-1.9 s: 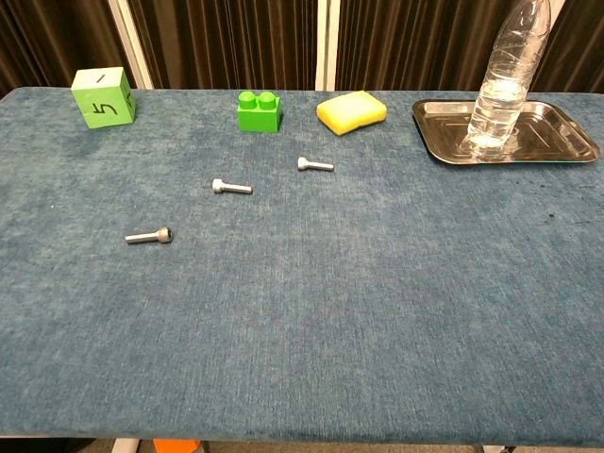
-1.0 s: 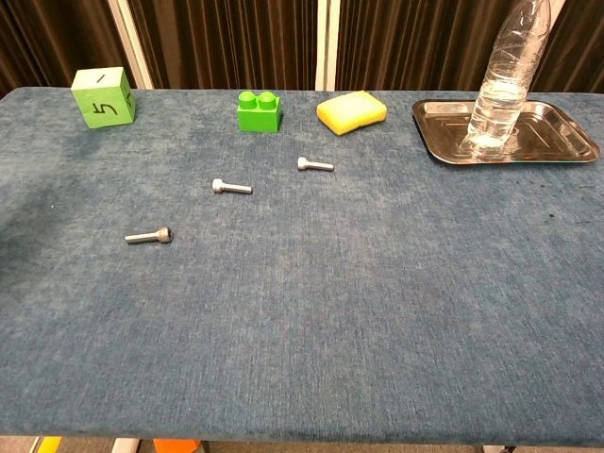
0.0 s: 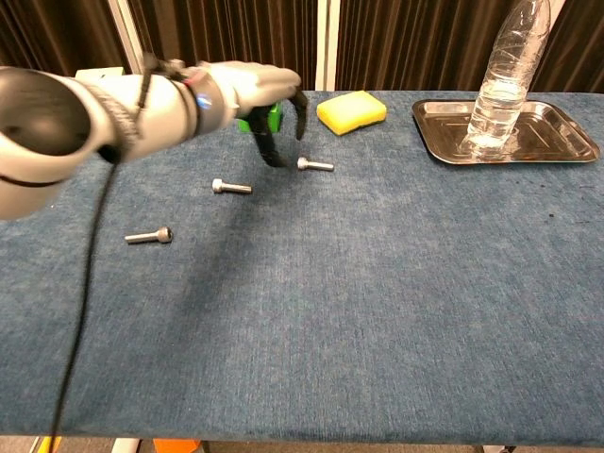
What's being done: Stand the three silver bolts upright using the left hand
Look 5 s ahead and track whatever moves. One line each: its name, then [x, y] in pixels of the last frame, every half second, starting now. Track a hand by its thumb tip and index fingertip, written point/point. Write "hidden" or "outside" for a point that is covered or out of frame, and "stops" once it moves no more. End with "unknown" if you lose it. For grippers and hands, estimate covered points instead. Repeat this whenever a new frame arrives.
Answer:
silver bolt: [315, 165] [315, 165] [315, 165] [313, 168] [317, 167] [327, 155] [318, 158] [312, 157] stops
left hand: [284, 164]/[299, 137] [309, 167]/[319, 144] [321, 176]/[329, 163] [321, 180]/[326, 169] [325, 175]/[328, 167] [333, 157]/[337, 148] [325, 157]/[327, 148] [318, 156]/[322, 147] [302, 145]/[309, 133] [265, 146]/[273, 131] [236, 180]/[243, 166]

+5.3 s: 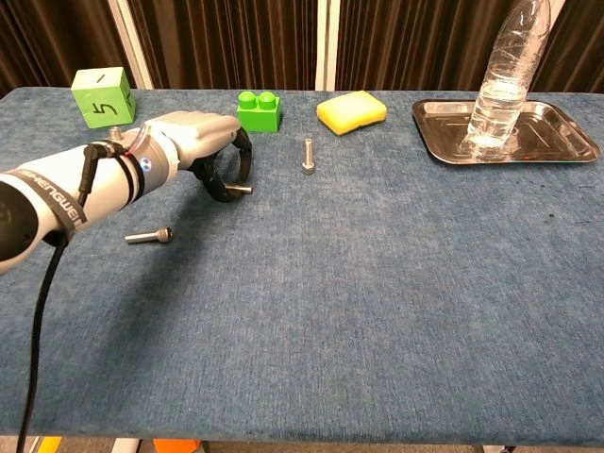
silver bolt: [231, 188] [232, 187] [247, 182] [244, 180] [236, 176] stops
silver bolt: [150, 237] [150, 237] [150, 237] [150, 237] [150, 237] [150, 237] [150, 237] [150, 237] [150, 237] [148, 237] [143, 223]
left hand: [235, 196]/[243, 180] [242, 197]/[245, 186] [254, 186]/[259, 176] [250, 180]/[254, 171] [239, 173]/[241, 165] [235, 170]/[242, 159] [185, 198]/[194, 177] [127, 232]/[138, 202] [130, 254]/[135, 231] [134, 245]/[136, 232] [126, 222]/[130, 212]

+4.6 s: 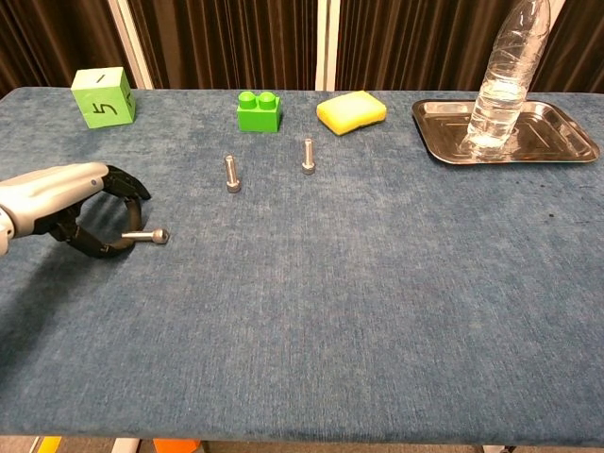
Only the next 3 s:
silver bolt: [146, 236] [142, 220] [151, 218] [160, 218] stops
left hand: [132, 243]/[135, 230] [125, 217]/[129, 207] [134, 213]/[139, 203] [147, 212]/[154, 202] [153, 213]/[166, 201] outside outside

